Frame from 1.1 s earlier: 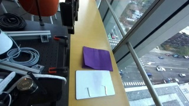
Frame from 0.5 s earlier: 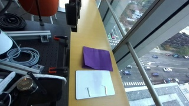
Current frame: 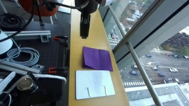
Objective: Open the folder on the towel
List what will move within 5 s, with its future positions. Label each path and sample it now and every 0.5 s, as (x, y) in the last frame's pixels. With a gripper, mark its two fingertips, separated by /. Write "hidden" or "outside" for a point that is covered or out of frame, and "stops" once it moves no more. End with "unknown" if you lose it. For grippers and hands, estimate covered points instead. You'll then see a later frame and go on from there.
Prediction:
purple folder: (97, 59) (97, 59) (97, 59) (97, 59) (97, 59) hidden hidden hidden (97, 58) (97, 60) (99, 62)
gripper: (84, 38)/(84, 24) (89, 52)/(90, 38) (86, 66)/(88, 53) (88, 69)/(90, 57) (88, 68)/(90, 57) (86, 68)/(88, 58) (86, 68)/(88, 58) (86, 65)/(88, 61) (88, 64)/(88, 64) (87, 62)/(87, 62) (93, 59)/(93, 59)

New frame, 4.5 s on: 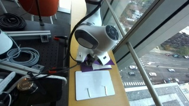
purple folder: (97, 60) (99, 62) (101, 65) (103, 65) (103, 60) (102, 57) (101, 56) (101, 56) (100, 54) (98, 53) (95, 56)
gripper: (87, 62)/(87, 62) (94, 59)/(94, 58) (97, 52)/(96, 52) (94, 46)/(94, 46) (94, 41)/(94, 41) (93, 40)/(92, 40) (92, 40)/(92, 40) (92, 40)/(92, 39) (89, 39)/(88, 37) (89, 37)/(86, 31) (93, 39)/(90, 30)

